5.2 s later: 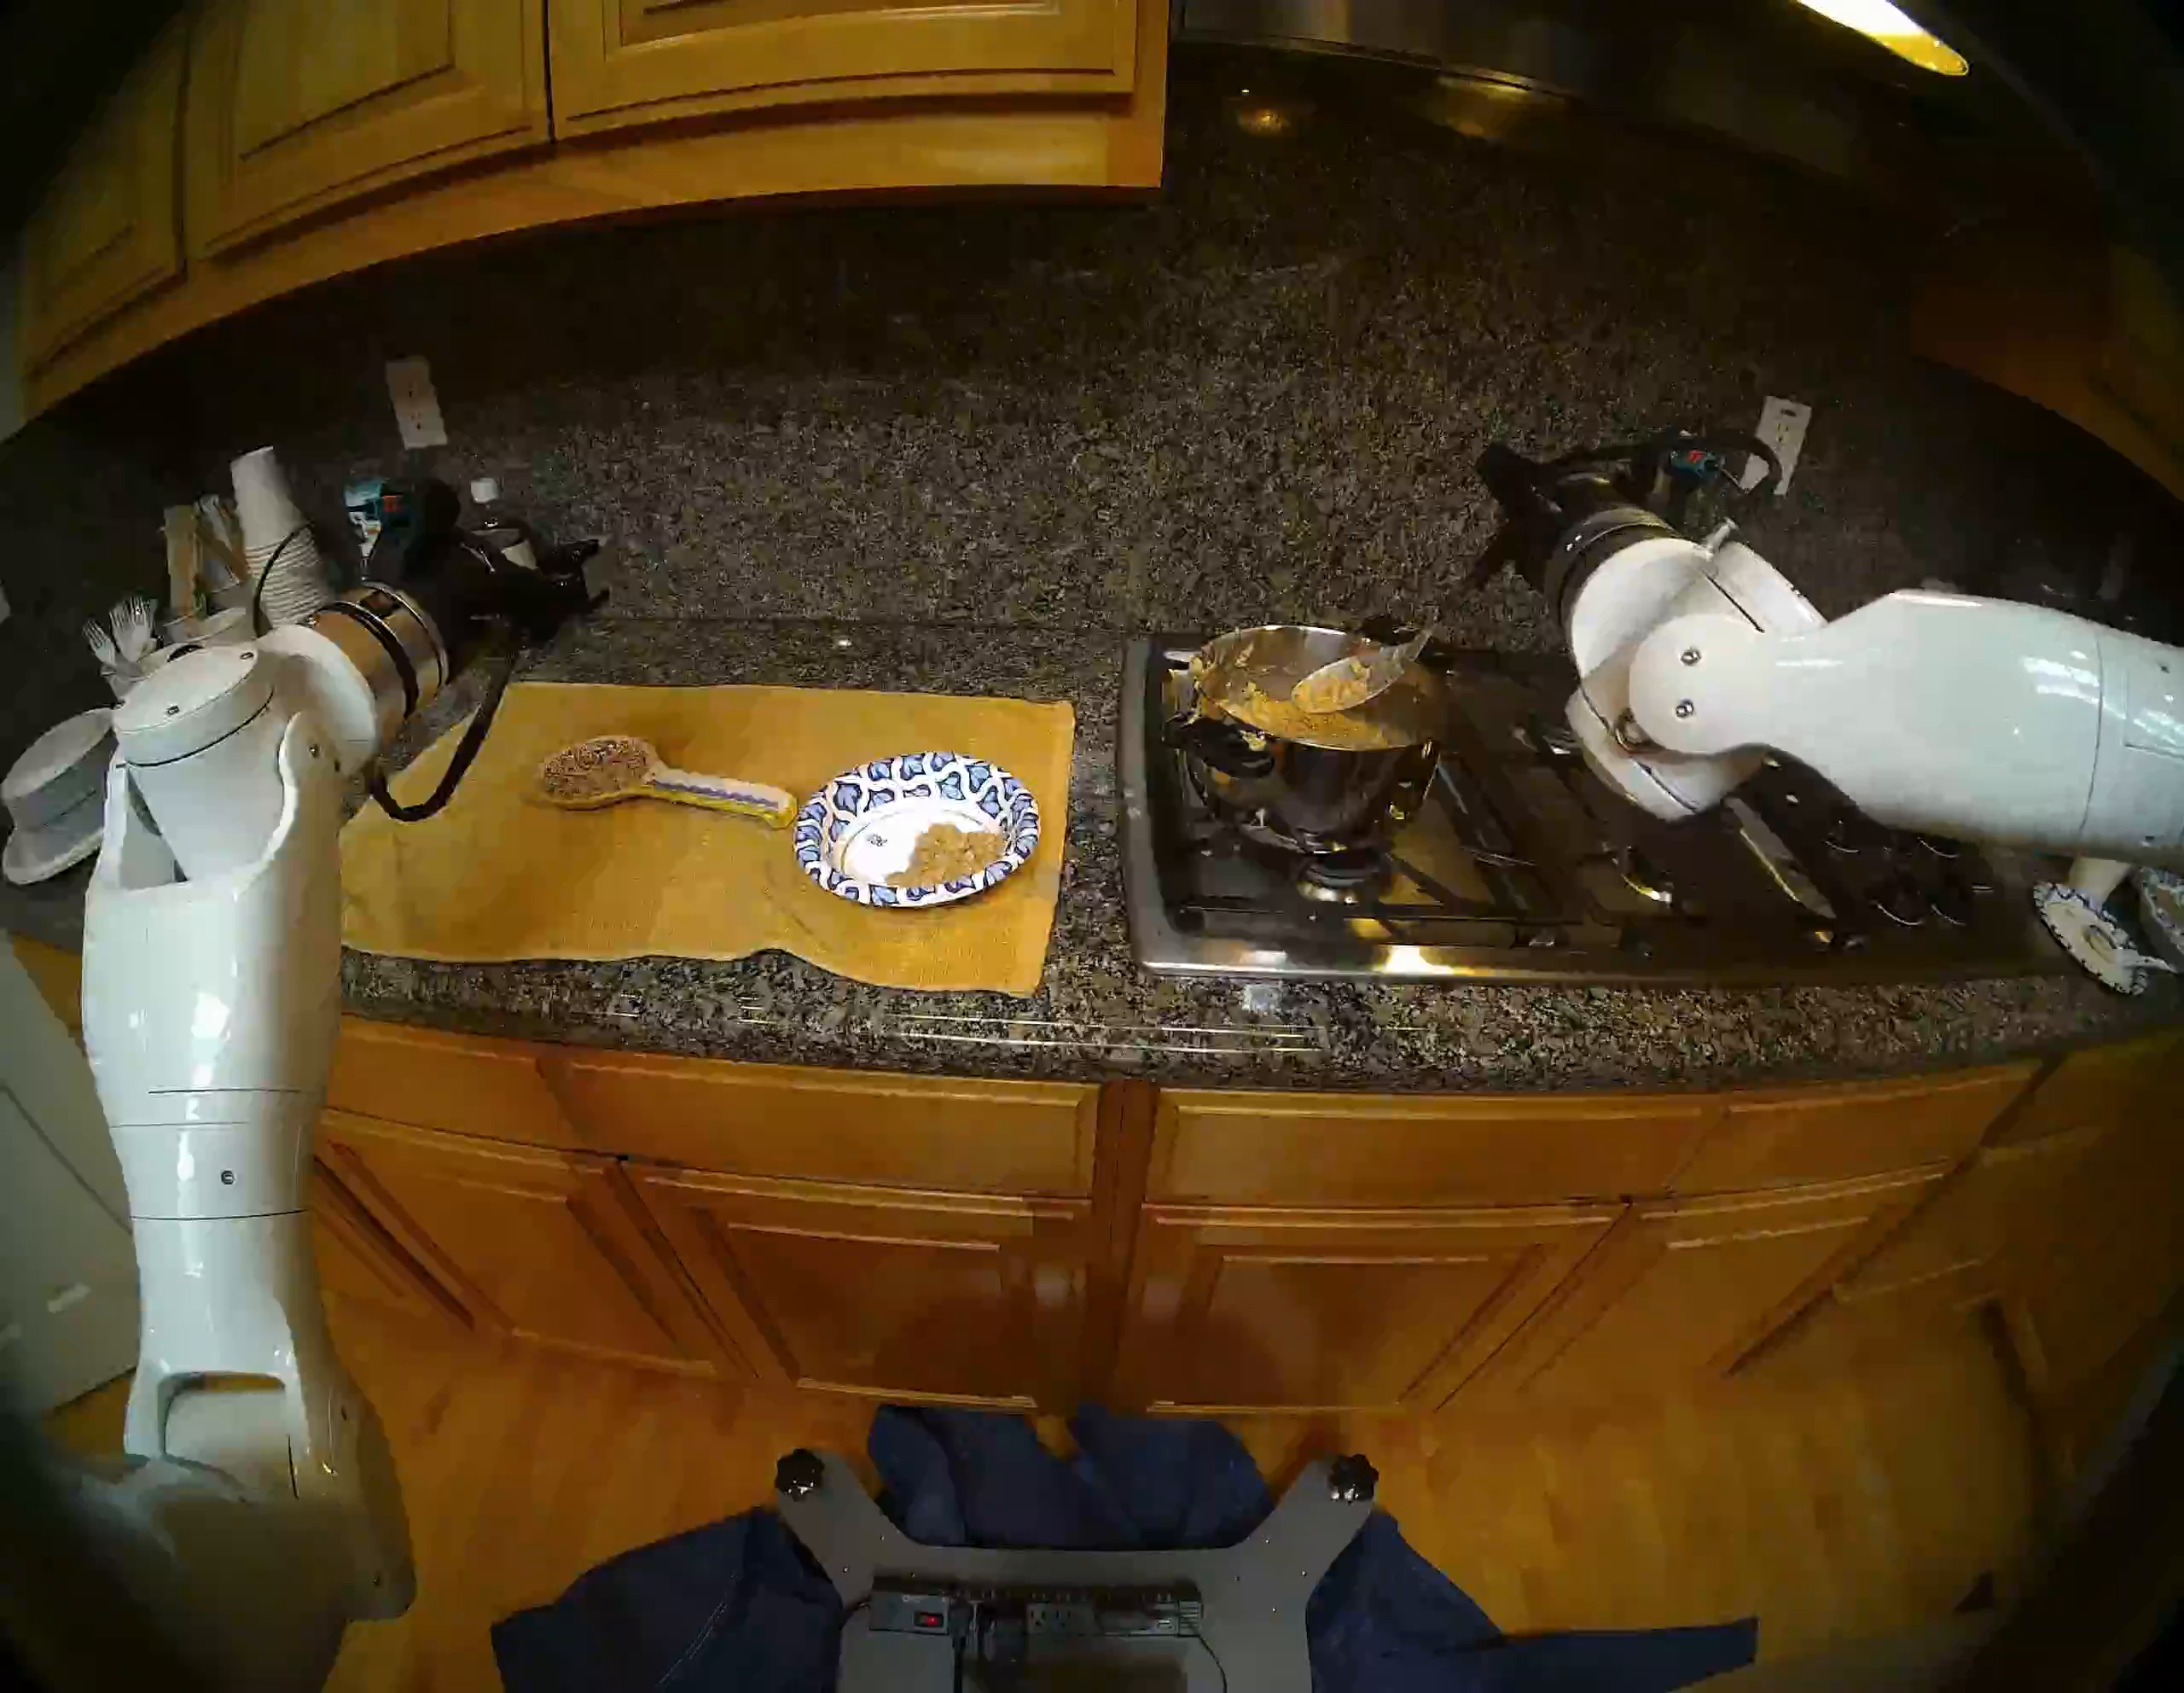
metal serving spoon with black handle: (1409, 638) (1416, 617) (1422, 601) (1413, 600) (1396, 614) (1398, 641) (1392, 667) (1405, 672) (1406, 678) (1351, 693) (1327, 704)
robot's right gripper: (1560, 493)/(1558, 491) (1521, 519)/(1518, 518) (1506, 444)/(1504, 444) (1464, 465)/(1460, 465) (1422, 484)/(1419, 485) (1431, 517)/(1427, 518) (1405, 547)/(1402, 548) (1418, 563)/(1415, 563) (1461, 561)/(1458, 560) (1384, 618)/(1382, 617) (1371, 671)/(1369, 669)

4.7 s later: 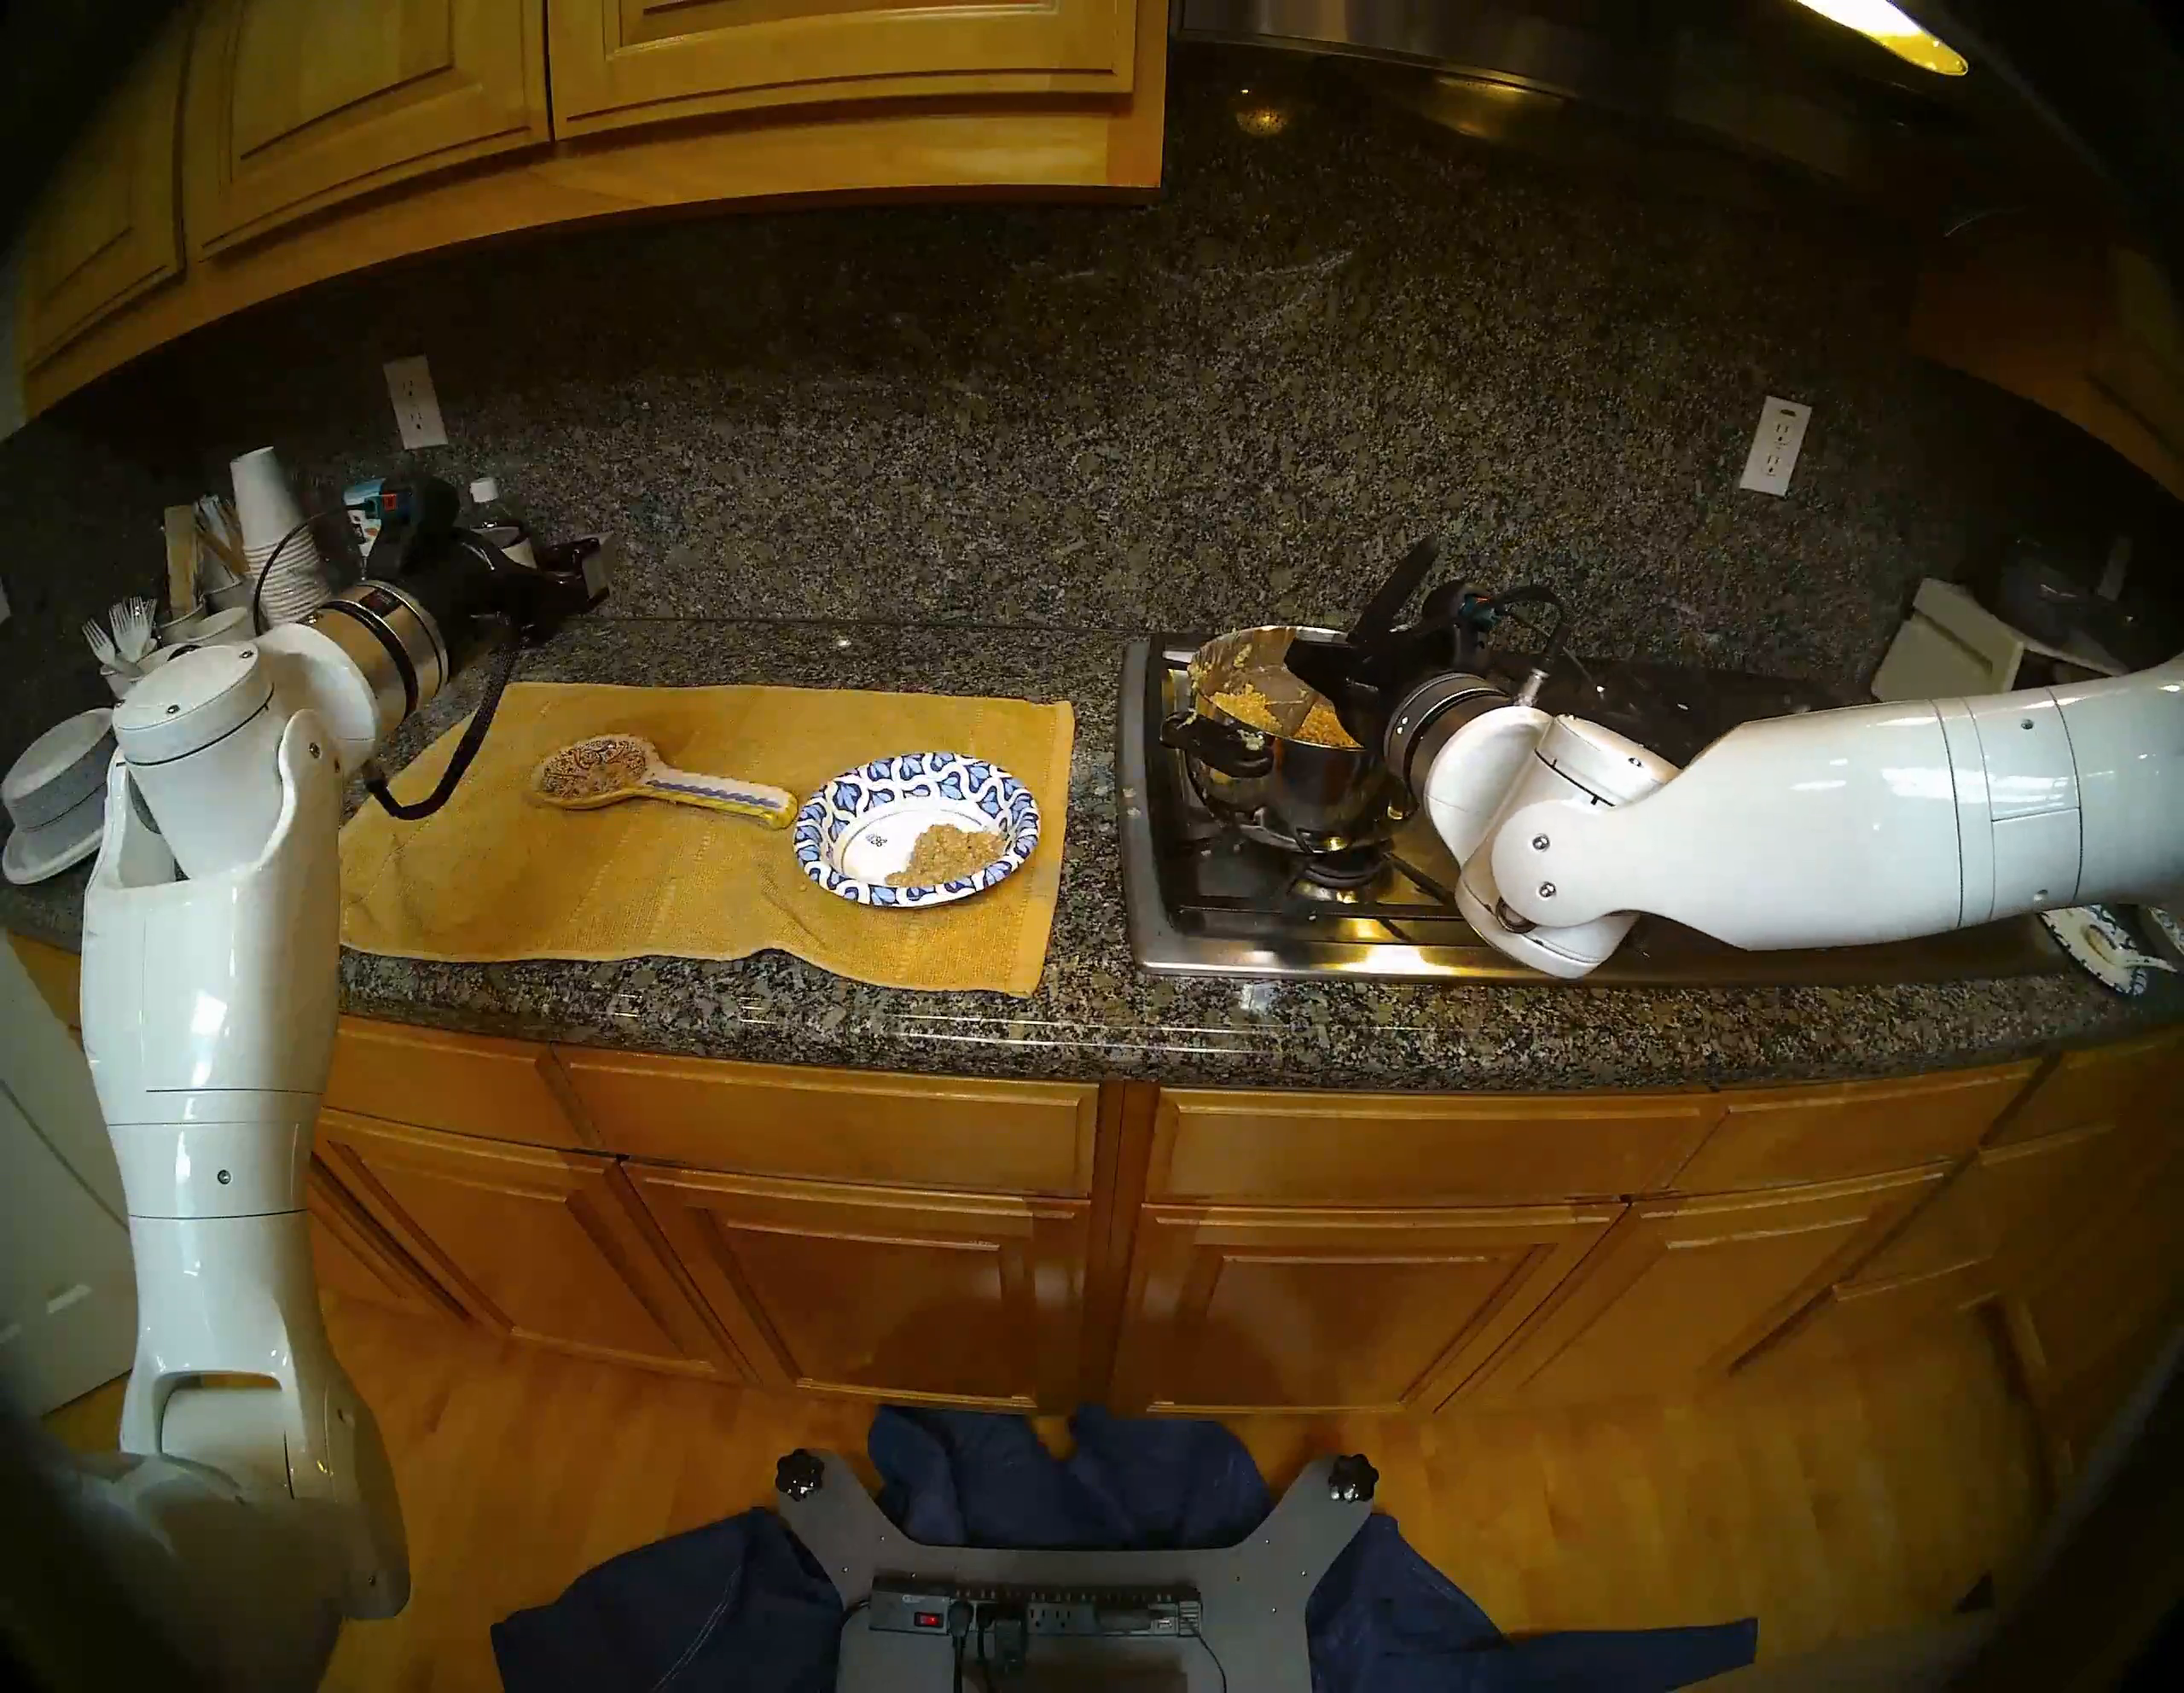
metal serving spoon with black handle: (1327, 700) (1327, 706) (1345, 705) (1362, 704) (1399, 691) (1432, 666) (1437, 628) (1423, 614) (1426, 614) (1313, 595) (1246, 584)
robot's right gripper: (1358, 655)/(1356, 654) (1387, 686)/(1384, 685) (1424, 672)/(1422, 670) (1458, 661)/(1457, 659) (1498, 650)/(1497, 647) (1526, 640)/(1525, 638) (1538, 608)/(1536, 605) (1524, 585)/(1524, 583) (1526, 585)/(1526, 582) (1451, 564)/(1450, 561) (1303, 527)/(1301, 524)

